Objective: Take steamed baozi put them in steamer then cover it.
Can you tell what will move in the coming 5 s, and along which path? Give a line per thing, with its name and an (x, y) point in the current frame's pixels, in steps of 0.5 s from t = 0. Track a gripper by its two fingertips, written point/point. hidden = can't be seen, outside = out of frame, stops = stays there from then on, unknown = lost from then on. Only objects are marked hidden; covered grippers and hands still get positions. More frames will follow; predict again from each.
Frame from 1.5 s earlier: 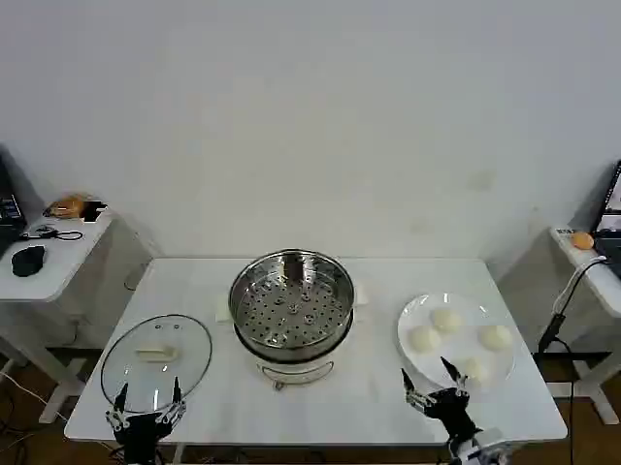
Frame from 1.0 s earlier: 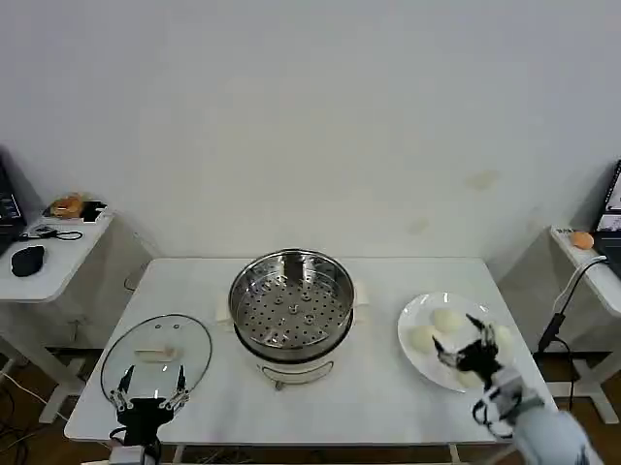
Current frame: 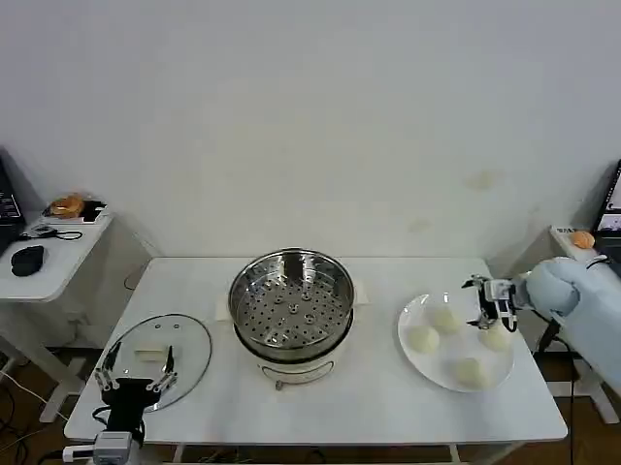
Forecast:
white baozi: (446, 319) (446, 319) (446, 319) (445, 317) (418, 277) (391, 237) (316, 253) (291, 275) (288, 281) stops
robot's left gripper: (126, 340)/(171, 343) (120, 341)/(165, 344) (119, 342)/(164, 345) (119, 341)/(164, 344) (118, 340)/(163, 343) (115, 335)/(160, 339) (110, 337)/(156, 339) (110, 338)/(156, 341) (109, 339)/(155, 341) (109, 337)/(155, 339) (114, 330)/(160, 333)
robot's right gripper: (463, 325)/(458, 295) (452, 334)/(445, 307) (447, 334)/(440, 309) (448, 333)/(442, 311) (442, 300)/(435, 277) (384, 251)/(376, 227) (311, 268)/(295, 246) (297, 293)/(276, 277) (298, 293)/(276, 280) (299, 285)/(273, 269) (343, 260)/(320, 236)

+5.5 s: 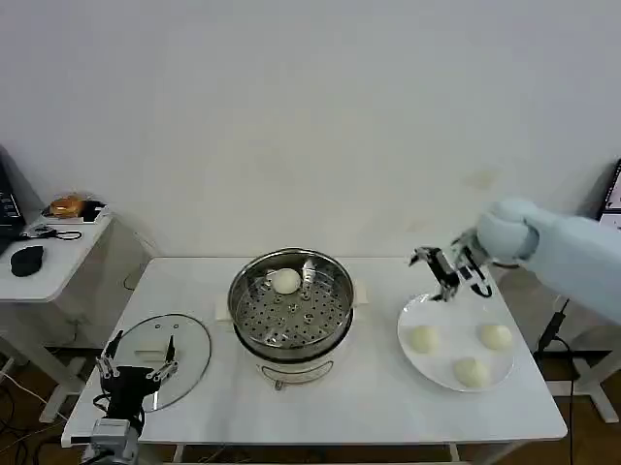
white baozi: (423, 338) (423, 338) (423, 338) (421, 337) (423, 330) (415, 286) (361, 259) (283, 276) (258, 297) (254, 305) (255, 306)
robot's left gripper: (128, 329)/(172, 333) (127, 334)/(170, 338) (126, 335)/(170, 339) (125, 337)/(169, 341) (123, 336)/(167, 340) (124, 332)/(168, 337) (118, 330)/(163, 334) (111, 330)/(157, 334) (110, 330)/(155, 333) (110, 330)/(156, 333) (117, 331)/(162, 334)
robot's right gripper: (426, 306)/(410, 277) (437, 343)/(425, 314) (427, 354)/(417, 325) (420, 353)/(413, 331) (424, 348)/(418, 326) (415, 302)/(409, 279) (346, 265)/(341, 240) (276, 294)/(273, 269) (251, 315)/(250, 291) (248, 322)/(247, 292) (274, 295)/(270, 263)

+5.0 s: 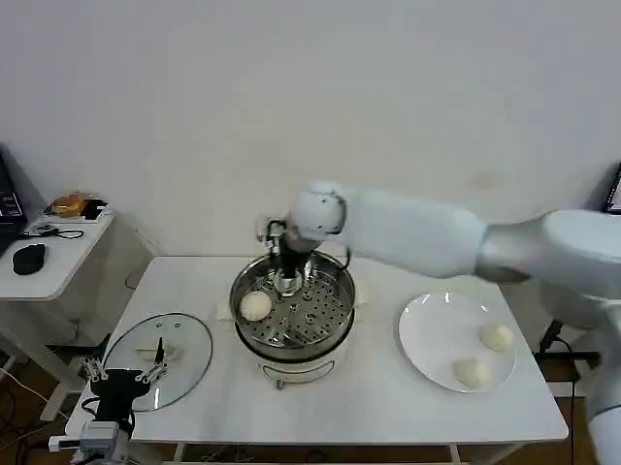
robot's left gripper: (117, 331)/(162, 334) (132, 328)/(177, 332) (140, 333)/(183, 338) stops
robot's right gripper: (274, 295)/(270, 263) (372, 287)/(366, 254) (445, 334)/(437, 301) (475, 373)/(465, 340) (478, 390)/(467, 358) (477, 394)/(467, 363) (475, 387)/(467, 359) (473, 386)/(464, 355) (468, 380)/(460, 349) (467, 377)/(459, 347) (468, 379)/(461, 353)

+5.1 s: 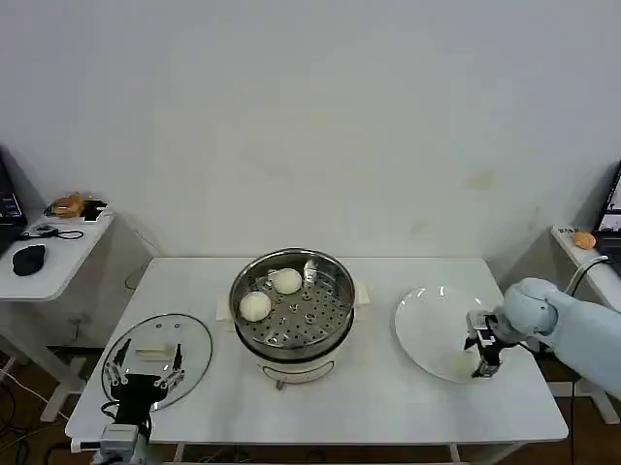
white baozi: (467, 363) (469, 357) (445, 302) (383, 257) (311, 271) (291, 300) (289, 318) (289, 328) stops
robot's left gripper: (137, 336)/(180, 341) (136, 337)/(179, 341) (134, 333)/(177, 337) (125, 333)/(169, 337) (112, 334)/(158, 337) (111, 335)/(157, 337) (110, 336)/(156, 338) (111, 336)/(157, 338) (111, 334)/(156, 336) (118, 329)/(163, 333) (135, 327)/(178, 332)
robot's right gripper: (468, 379)/(462, 354) (468, 374)/(462, 351) (452, 325)/(447, 302) (391, 269)/(384, 245) (312, 281)/(301, 258) (295, 319)/(278, 300) (296, 335)/(276, 318) (301, 345)/(274, 324) (300, 328)/(273, 305) (337, 287)/(317, 259) (434, 291)/(422, 261)

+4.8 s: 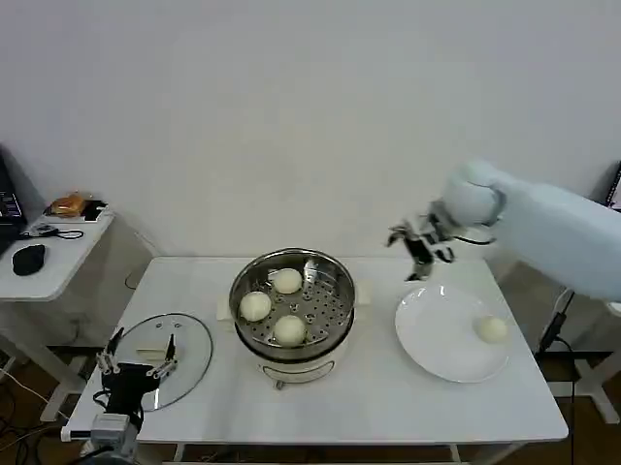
white baozi: (491, 328) (491, 328) (491, 328) (491, 328) (490, 328) (488, 327) (490, 324) (474, 295) (406, 254) (326, 255) (313, 284)
robot's left gripper: (128, 326)/(172, 331) (140, 326)/(182, 333) (141, 329)/(182, 336) (137, 329)/(179, 336) (134, 331)/(175, 337) (133, 331)/(175, 337) (133, 331)/(175, 337) (134, 328)/(176, 334) (126, 323)/(169, 329) (128, 321)/(171, 326) (128, 318)/(171, 322)
robot's right gripper: (395, 283)/(380, 253) (477, 318)/(466, 287) (502, 345)/(494, 315) (502, 348)/(495, 319) (491, 345)/(485, 316) (490, 344)/(486, 320) (492, 341)/(489, 321) (482, 317)/(478, 296) (412, 269)/(409, 246) (329, 270)/(327, 245) (311, 299)/(311, 275)

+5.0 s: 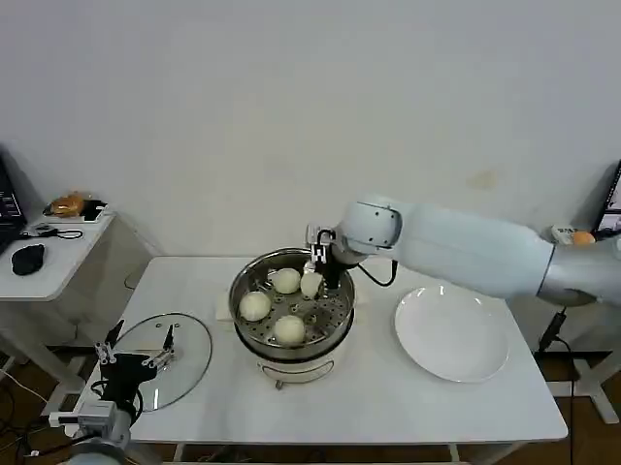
white baozi: (313, 284) (317, 298) stops
robot's left gripper: (128, 318)/(171, 322) (127, 319)/(170, 323) (126, 319)/(169, 323) (127, 321)/(170, 324) (127, 322)/(169, 325) (124, 331)/(164, 340) (143, 341)/(164, 361) (147, 344)/(156, 365) (147, 338)/(153, 359) (148, 329)/(153, 351) (155, 332)/(155, 332)
robot's right gripper: (311, 299)/(311, 275) (314, 312)/(314, 289) (313, 313)/(314, 283) (308, 292)/(312, 260) (283, 267)/(302, 237) (350, 251)/(382, 234) (441, 288)/(478, 282) (476, 310)/(517, 307) (487, 320)/(529, 318) (492, 331)/(535, 331) (491, 338)/(534, 338)

